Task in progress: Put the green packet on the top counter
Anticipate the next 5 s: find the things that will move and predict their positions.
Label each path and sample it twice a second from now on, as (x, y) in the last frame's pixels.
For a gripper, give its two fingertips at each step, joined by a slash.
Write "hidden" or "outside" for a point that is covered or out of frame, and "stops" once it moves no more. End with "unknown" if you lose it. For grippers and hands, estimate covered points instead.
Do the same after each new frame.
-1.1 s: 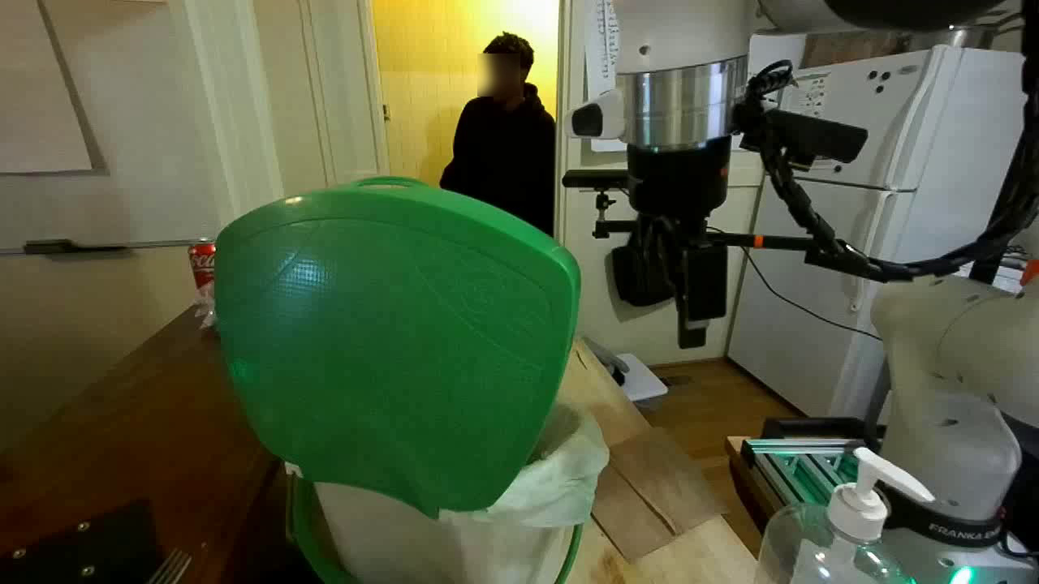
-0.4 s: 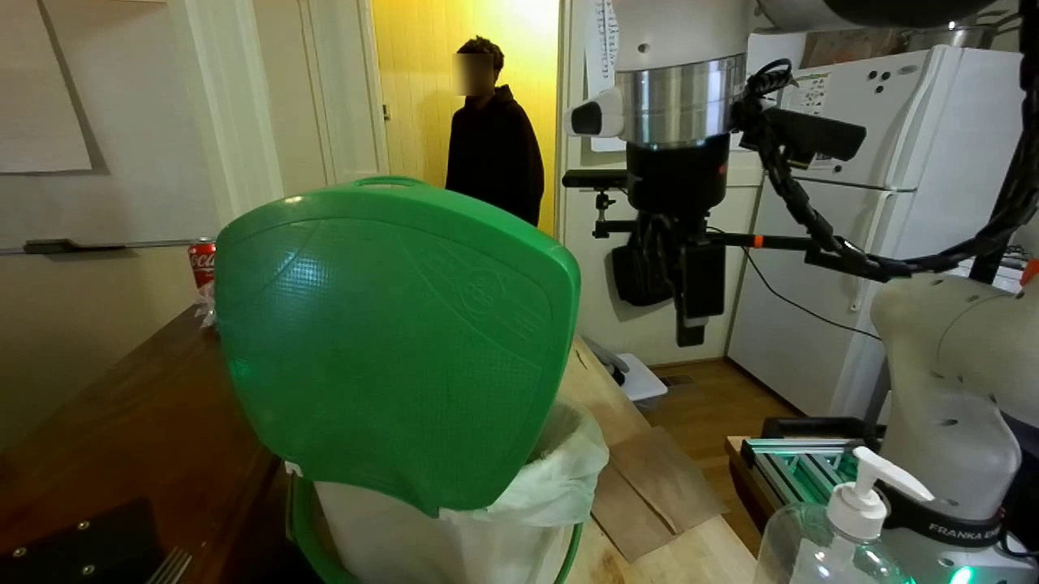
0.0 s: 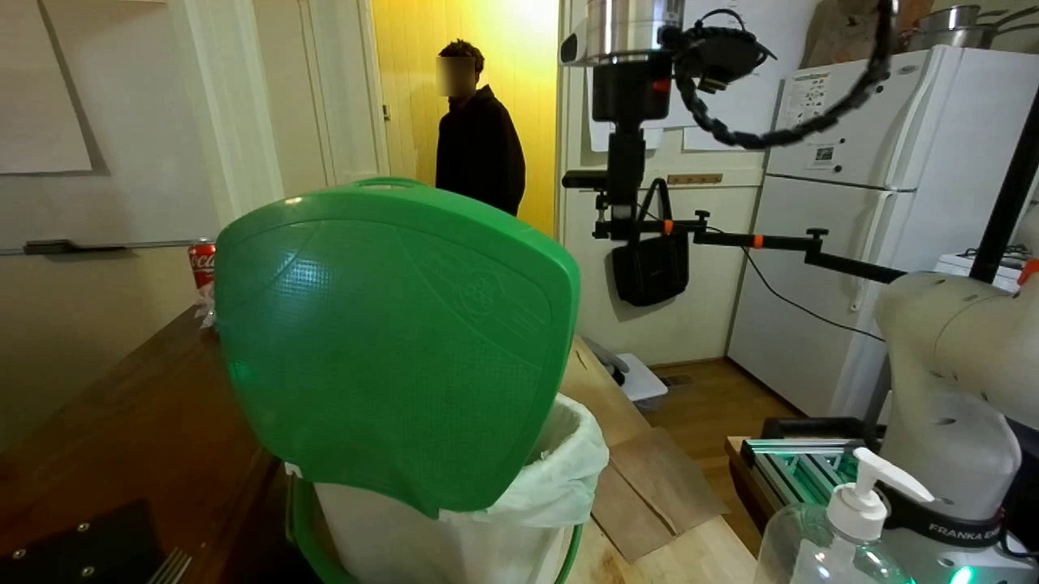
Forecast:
green packet: hidden hidden hidden hidden hidden hidden hidden hidden (297, 227) (285, 241) (266, 269)
gripper: (625, 221)/(620, 240) (609, 194)/(594, 200) (519, 217)/(475, 212) (460, 245)/(405, 237) (444, 269)/(387, 260) (417, 302)/(371, 290) (394, 321)/(378, 316) (379, 304)/(378, 304) (329, 218)/(328, 218) (273, 182)/(272, 181) (270, 229)/(269, 228)

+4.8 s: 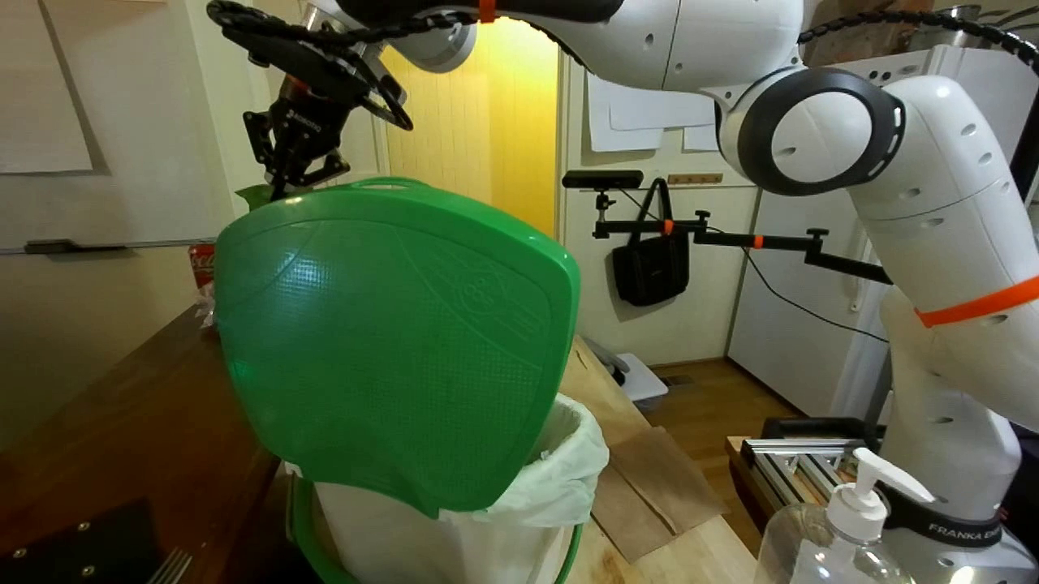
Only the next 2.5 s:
green packet: (273, 255) (256, 289) (242, 295) stops
gripper: (275, 208)/(274, 207) (256, 234)/(255, 234) (241, 234)/(239, 234) (241, 224)/(211, 207) (348, 138)/(272, 102) (467, 115)/(400, 94)

